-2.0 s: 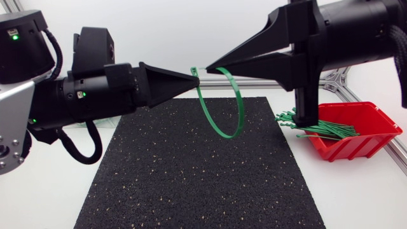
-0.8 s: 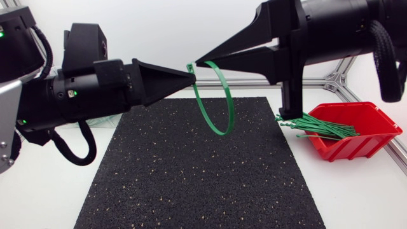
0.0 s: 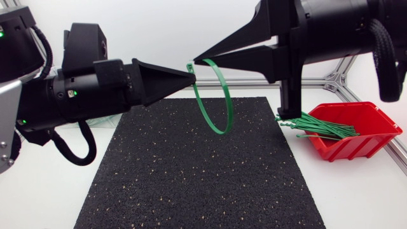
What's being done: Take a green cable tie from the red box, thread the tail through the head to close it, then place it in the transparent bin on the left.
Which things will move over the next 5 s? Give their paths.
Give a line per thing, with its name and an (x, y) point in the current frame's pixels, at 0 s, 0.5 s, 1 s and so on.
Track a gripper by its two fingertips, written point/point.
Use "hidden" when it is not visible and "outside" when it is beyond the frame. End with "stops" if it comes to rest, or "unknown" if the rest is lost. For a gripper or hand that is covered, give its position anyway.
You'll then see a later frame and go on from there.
green cable tie: (211, 96) (209, 100) (209, 99) (208, 99) (206, 99) (207, 98) (210, 97) (215, 97) (210, 106) stops
robot's left gripper: (201, 75)/(201, 75) (199, 74)/(199, 74) (199, 74)/(199, 74) (199, 74)/(199, 74) (198, 72)/(198, 72) (197, 75)/(197, 75) (198, 71)/(198, 71) (205, 84)/(205, 84) (205, 83)/(205, 83) (203, 80)/(203, 80) (203, 80)/(203, 80)
robot's right gripper: (193, 62)/(193, 62) (192, 70)/(192, 70) (189, 69)/(189, 69) (189, 69)/(189, 69) (188, 71)/(188, 71) (187, 74)/(187, 74) (197, 71)/(197, 71) (204, 63)/(204, 63) (190, 80)/(190, 80) (195, 75)/(195, 75) (196, 73)/(196, 73)

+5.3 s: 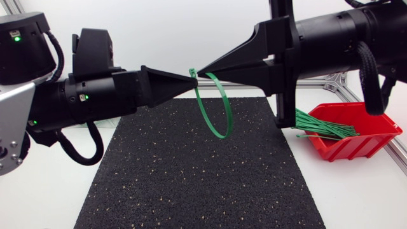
green cable tie: (212, 104) (211, 103) (211, 102) (211, 102) (211, 101) (209, 103) (205, 104) (203, 104) (204, 103) (204, 100) (202, 99)
robot's right gripper: (197, 74)/(197, 74) (195, 74)/(195, 74) (192, 80)/(192, 80) (194, 69)/(194, 69) (190, 72)/(190, 72) (190, 63)/(193, 75) (202, 52)/(207, 77) (192, 65)/(197, 86) (184, 68)/(188, 80) (181, 76)/(181, 77) (178, 84)/(178, 84)

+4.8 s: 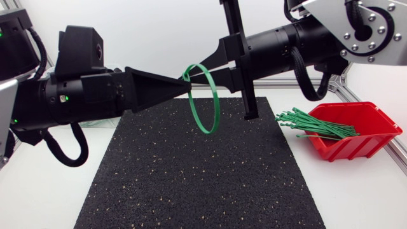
green cable tie: (203, 97) (199, 101) (171, 100) (101, 66) (80, 63) (72, 71) (77, 90) (81, 107) stops
robot's left gripper: (198, 84)/(198, 84) (197, 87)/(197, 87) (166, 89)/(166, 89) (85, 46)/(85, 46) (56, 35)/(56, 35) (51, 45)/(75, 49) (47, 37)/(80, 44) (48, 58)/(84, 66) (34, 81)/(74, 86) (25, 104)/(67, 107) (42, 130)/(79, 132)
robot's right gripper: (179, 81)/(179, 81) (178, 77)/(180, 83) (205, 104)/(218, 115) (236, 97)/(260, 103) (246, 81)/(279, 86) (247, 79)/(282, 84) (276, 72)/(312, 76) (316, 80)/(356, 83) (347, 91)/(391, 94) (347, 115)/(391, 118) (329, 134)/(368, 135)

